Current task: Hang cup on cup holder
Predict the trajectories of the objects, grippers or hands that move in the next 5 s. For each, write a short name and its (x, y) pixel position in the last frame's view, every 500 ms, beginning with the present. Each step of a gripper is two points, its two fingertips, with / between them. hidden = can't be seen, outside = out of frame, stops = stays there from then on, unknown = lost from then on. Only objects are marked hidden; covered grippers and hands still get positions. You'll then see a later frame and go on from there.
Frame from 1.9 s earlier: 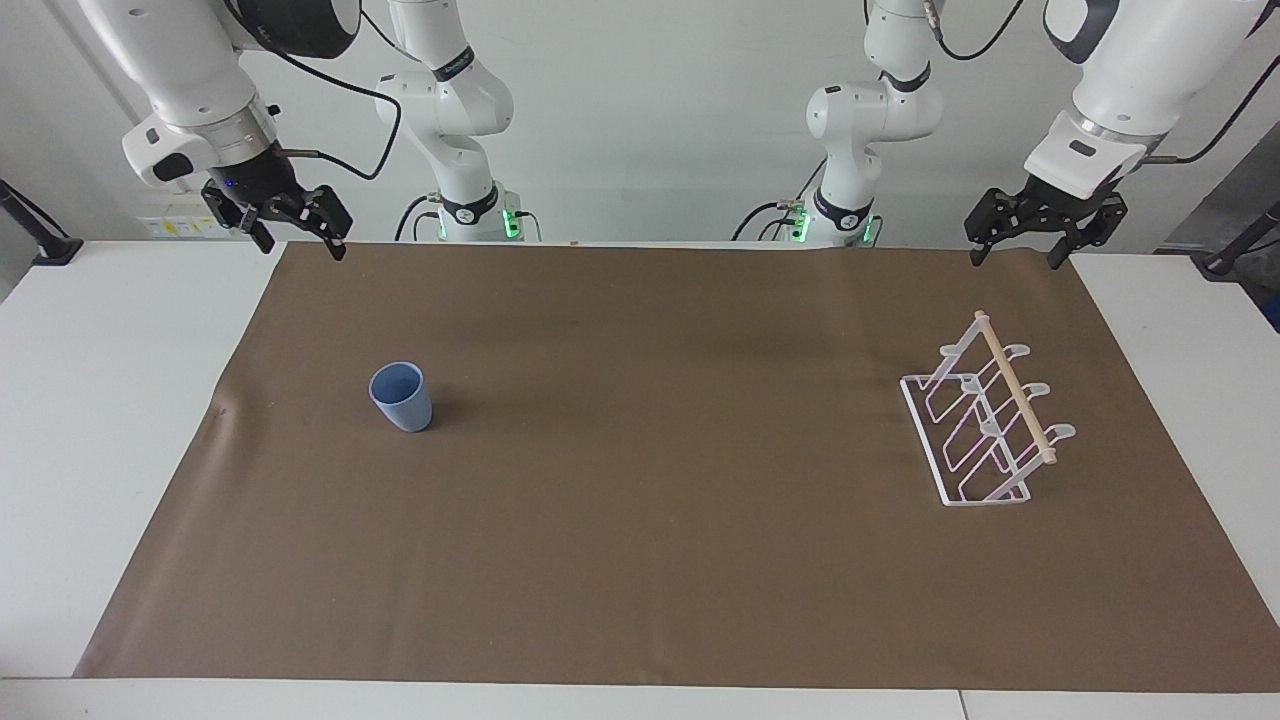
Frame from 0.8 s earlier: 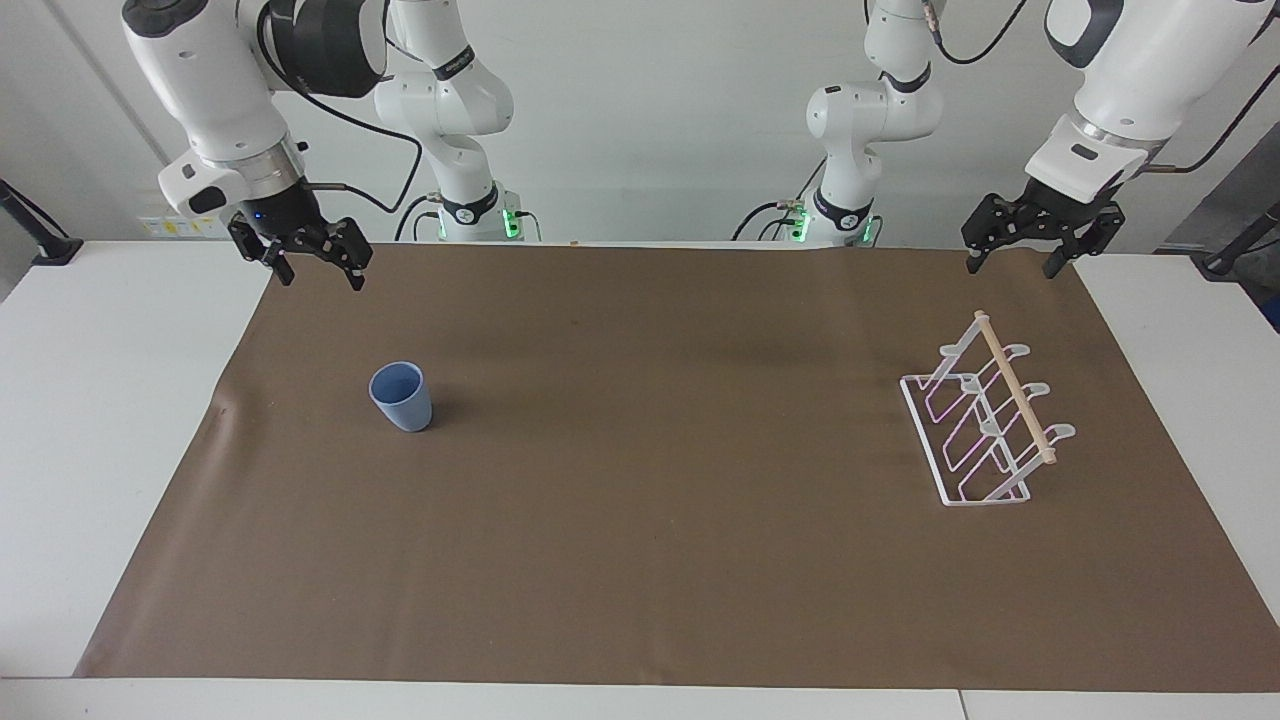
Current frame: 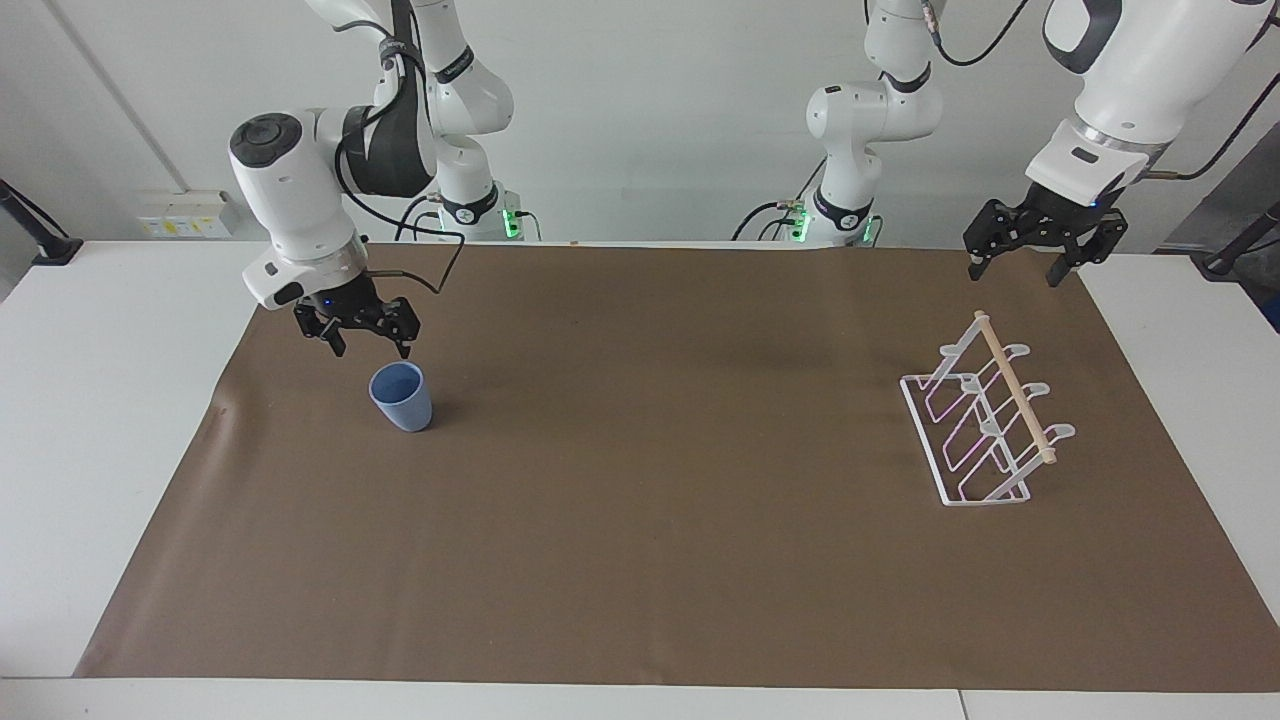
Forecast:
light blue cup: (402, 396) (402, 396) (402, 396) (402, 396) (402, 396) (402, 394) (402, 389) (413, 395) (449, 402) (509, 402) (593, 381)
robot's left gripper: (979, 275)/(1052, 280) (979, 278)/(1051, 284) (977, 281)/(1049, 286) (977, 281)/(1049, 287) (975, 282)/(1048, 288) (975, 282)/(1047, 288) (975, 282)/(1047, 288) (973, 282)/(1045, 289) (972, 284)/(1044, 290) (951, 282)/(1011, 284) (920, 275)/(949, 262)
robot's right gripper: (343, 352)/(404, 354) (372, 383)/(431, 383) (389, 386)/(447, 384) (394, 388)/(451, 386) (402, 384)/(450, 383) (414, 383)/(439, 383) (424, 383)/(428, 383) (433, 387)/(437, 387) (458, 394)/(462, 394) (527, 387)/(530, 386) (605, 366)/(607, 364)

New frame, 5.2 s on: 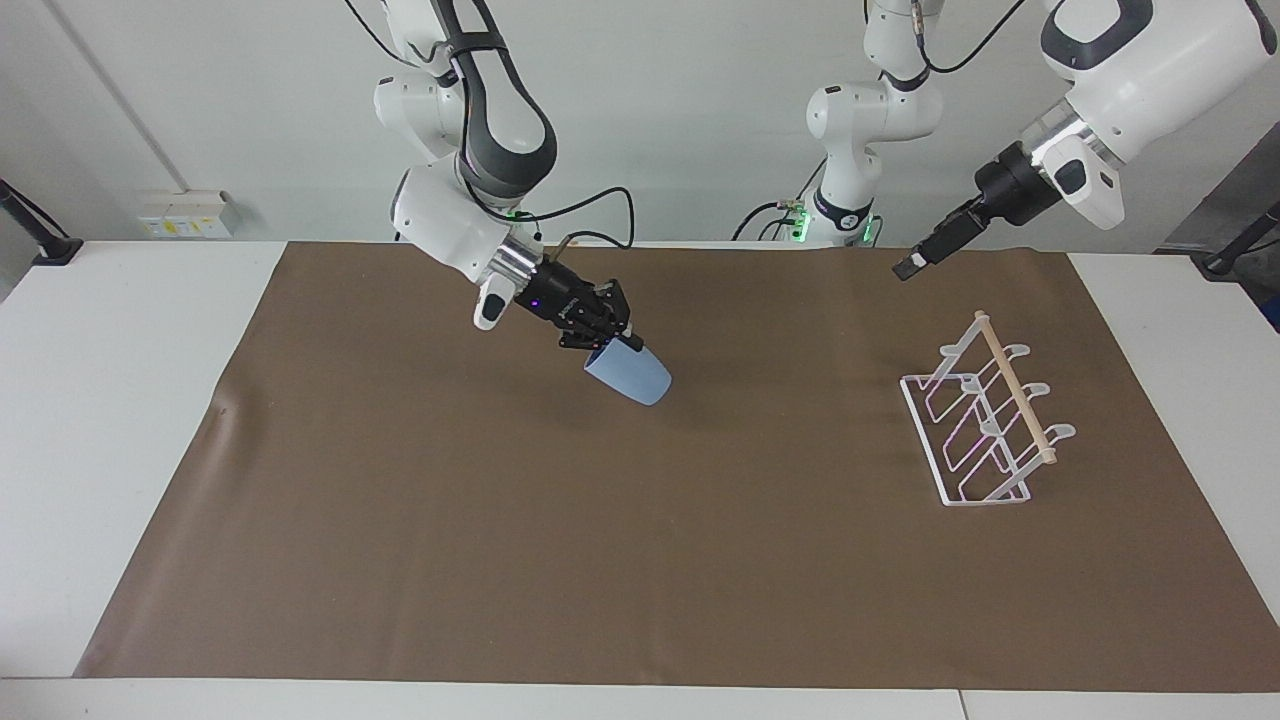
light blue cup: (628, 370) (701, 328) (753, 281) (786, 250) (791, 243) (790, 242) (788, 244) (788, 244) (788, 244) (789, 244) (803, 250)
robot's left gripper: (902, 273)/(919, 255) (868, 276)/(870, 246) (846, 297)/(840, 265) (825, 298)/(821, 268) (817, 280)/(817, 253) (814, 277)/(815, 253) (812, 276)/(813, 256) (812, 276)/(813, 256) (812, 276)/(813, 257) (812, 276)/(813, 256) (826, 283)/(829, 264)
robot's right gripper: (641, 349)/(643, 347) (707, 306)/(708, 303) (758, 255)/(760, 252) (792, 220)/(794, 217) (796, 215)/(798, 212) (796, 216)/(797, 212) (795, 217)/(796, 213) (795, 217)/(796, 213) (794, 218)/(796, 215) (778, 236)/(798, 199) (771, 239)/(796, 191)

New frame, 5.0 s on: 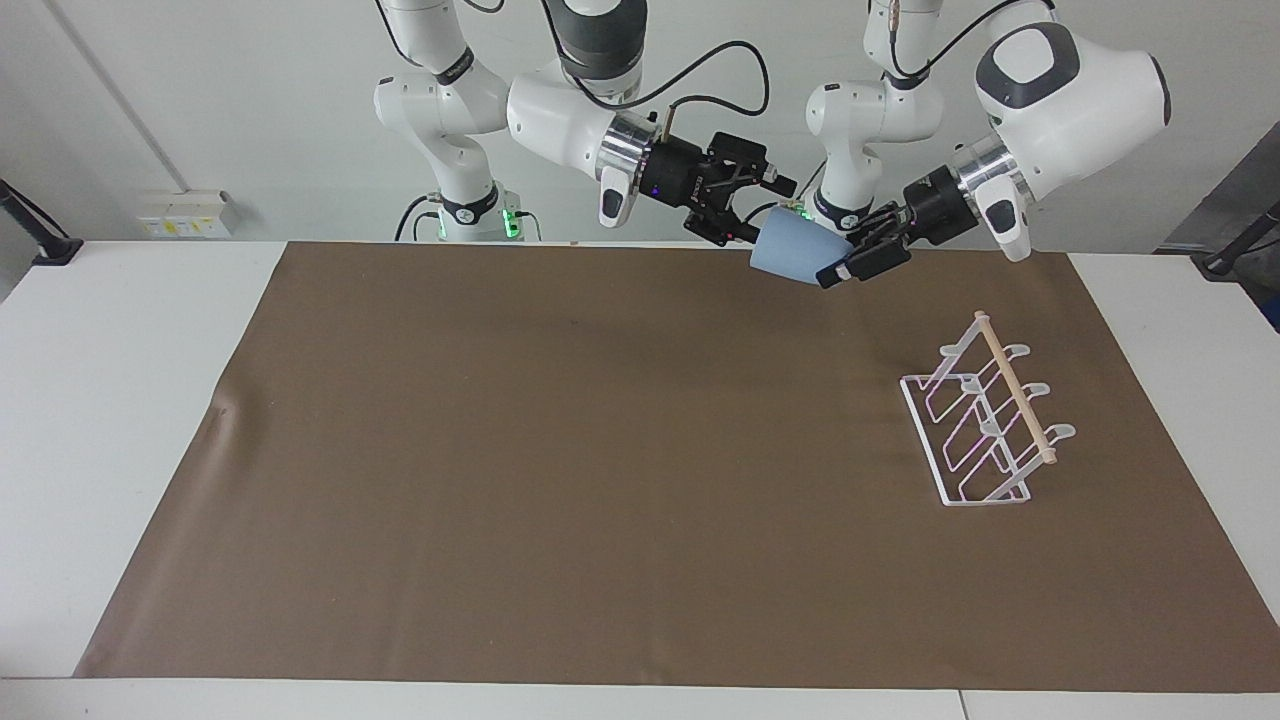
light blue cup: (800, 248) (846, 270) (899, 278) (936, 300) (992, 362) (1020, 418) (1022, 437) (1014, 434) (1001, 428) (972, 454) (972, 454)
robot's left gripper: (824, 282)/(827, 263) (872, 297)/(880, 282) (921, 298)/(941, 286) (950, 311)/(982, 298) (1012, 379)/(1047, 362) (1041, 438)/(1075, 419) (1038, 454)/(1073, 435) (1029, 451)/(1063, 432) (1015, 445)/(1049, 427) (1011, 440)/(1062, 417) (1003, 412)/(1061, 390)
robot's right gripper: (771, 239)/(796, 191) (771, 239)/(796, 192) (758, 251)/(791, 200) (729, 278)/(776, 224) (644, 310)/(693, 264) (505, 335)/(564, 296) (336, 331)/(408, 312) (309, 280)/(383, 274) (309, 298)/(380, 295) (296, 293)/(366, 293) (289, 292)/(359, 293)

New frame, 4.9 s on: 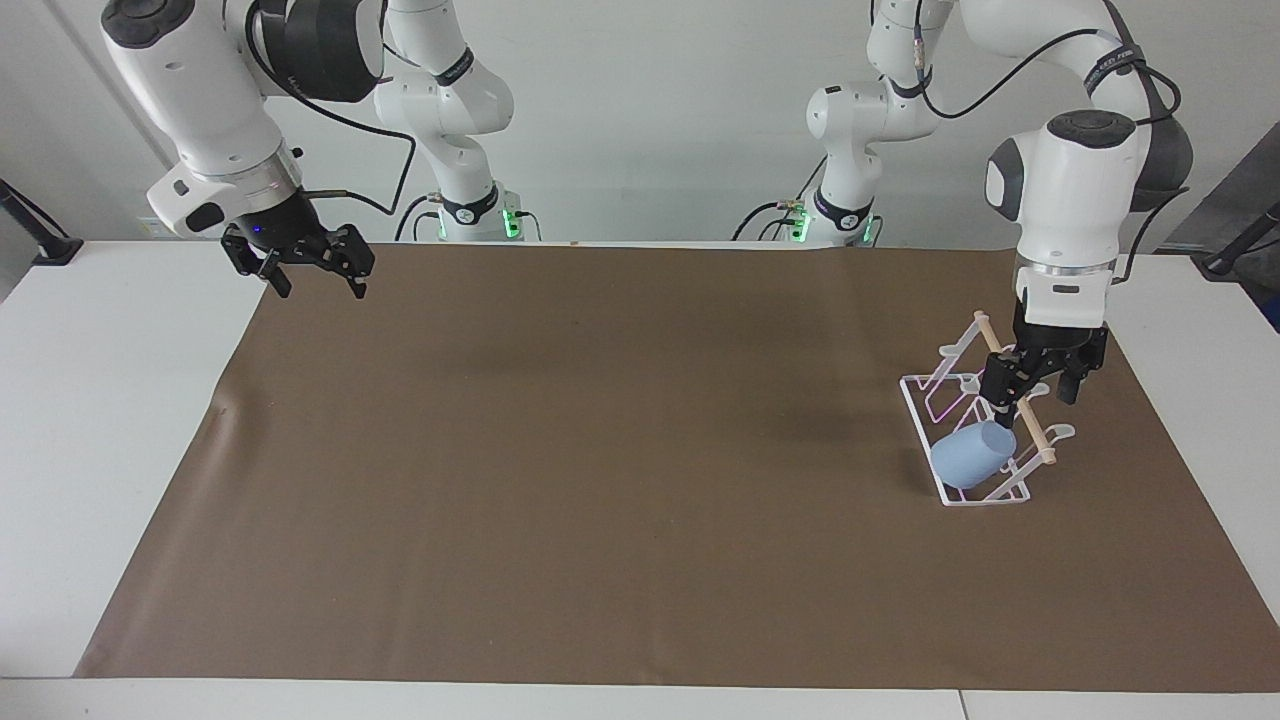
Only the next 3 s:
robot's left gripper: (1010, 423)/(1067, 401) (994, 352)/(1063, 338) (974, 291)/(1047, 290) (962, 272)/(1031, 273) stops
robot's right gripper: (289, 292)/(359, 293) (283, 290)/(354, 291) (270, 258)/(344, 259) stops

